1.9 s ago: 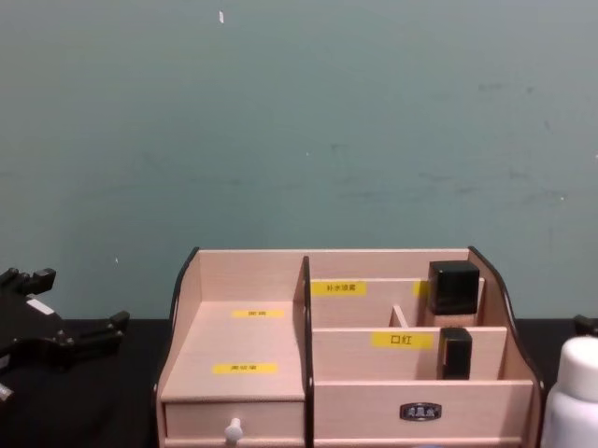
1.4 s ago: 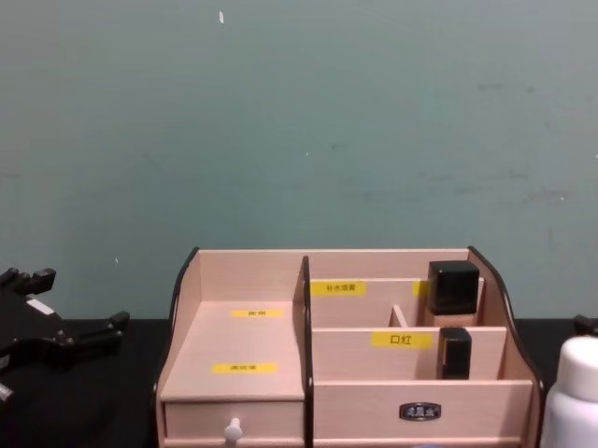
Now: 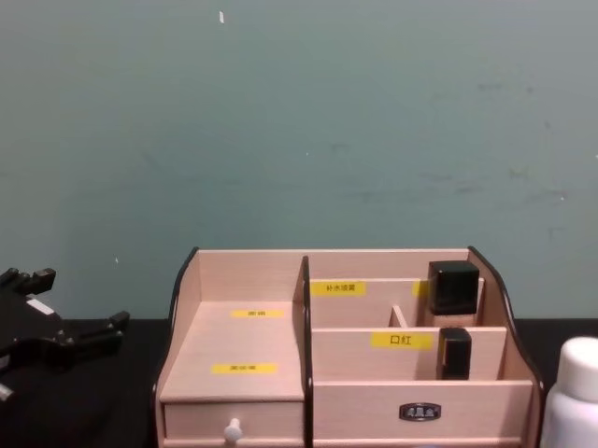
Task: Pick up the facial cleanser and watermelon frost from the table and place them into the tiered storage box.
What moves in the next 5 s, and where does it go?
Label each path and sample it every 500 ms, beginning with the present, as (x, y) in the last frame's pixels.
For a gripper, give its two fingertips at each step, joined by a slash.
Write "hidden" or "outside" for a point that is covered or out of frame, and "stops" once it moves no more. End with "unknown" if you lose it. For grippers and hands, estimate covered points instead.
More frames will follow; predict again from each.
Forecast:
robot's right gripper: outside outside outside outside outside outside outside (534, 437)/outside (535, 438)/outside (545, 429)/(589, 398) (547, 427)/(587, 400)

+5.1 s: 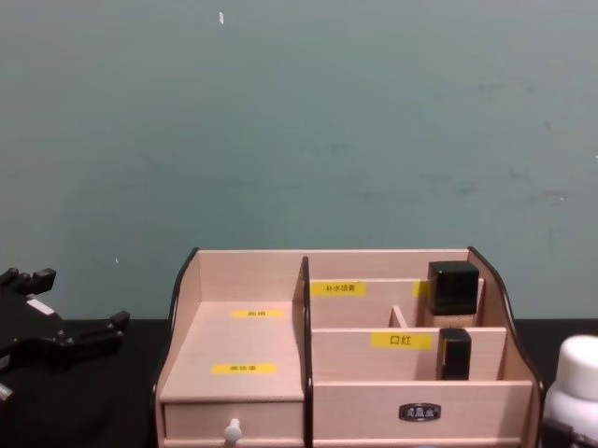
white spray bottle: (574, 401) (564, 385) (516, 313) (463, 274) (409, 235) (391, 229) (377, 230) (371, 241) (369, 262) (365, 281) (367, 293)
robot's right gripper: (547, 425)/(587, 398) (538, 372)/(577, 345) (487, 286)/(526, 260) (403, 232)/(443, 211) (381, 208)/(420, 190) (366, 199)/(404, 182) (348, 205)/(385, 189) (345, 220)/(381, 203) (342, 239)/(378, 222) (338, 259)/(374, 241) (342, 271)/(377, 252)

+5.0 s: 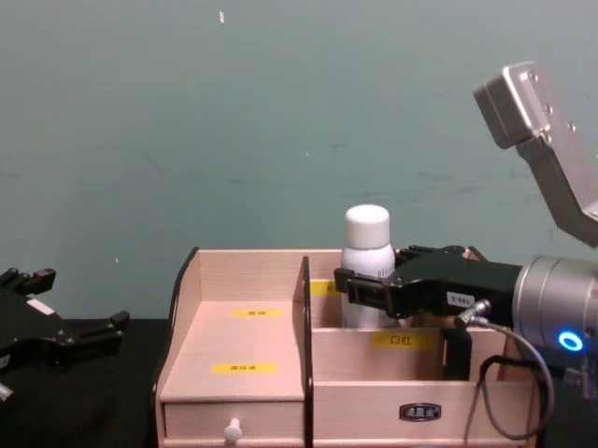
robot's right gripper: (342, 271)/(377, 252) (339, 272)/(380, 251) (332, 272)/(392, 242) (362, 225)/(424, 191) (413, 244)/(481, 203) (456, 371)/(532, 317) outside/(550, 407) outside/(526, 437) outside outside outside

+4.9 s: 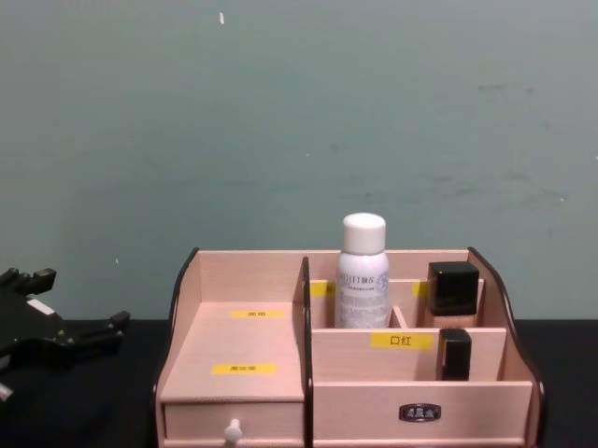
clear cream jar with blue lid: hidden hidden hidden hidden hidden hidden (423, 446) (404, 429) (361, 390) (277, 321) (267, 318)
robot's right gripper: outside outside outside outside outside outside outside outside/(457, 435) (337, 368)/(393, 332) (251, 305)/(310, 274) (221, 304)/(278, 277)

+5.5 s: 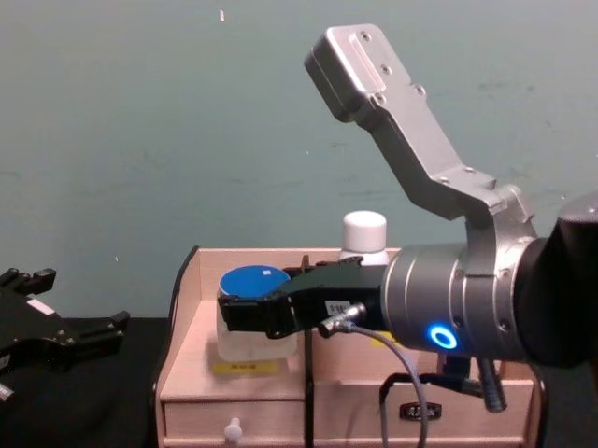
clear cream jar with blue lid: (257, 315) (255, 320) (253, 328) (253, 333) stops
robot's right gripper: (229, 297)/(284, 272) (226, 302)/(280, 276) (226, 307)/(281, 282) (217, 312)/(290, 278) (215, 290)/(293, 253) (269, 204)/(352, 169) (434, 151)/(523, 120) (528, 224)/outside (532, 289)/outside (531, 284)/outside (531, 282)/outside

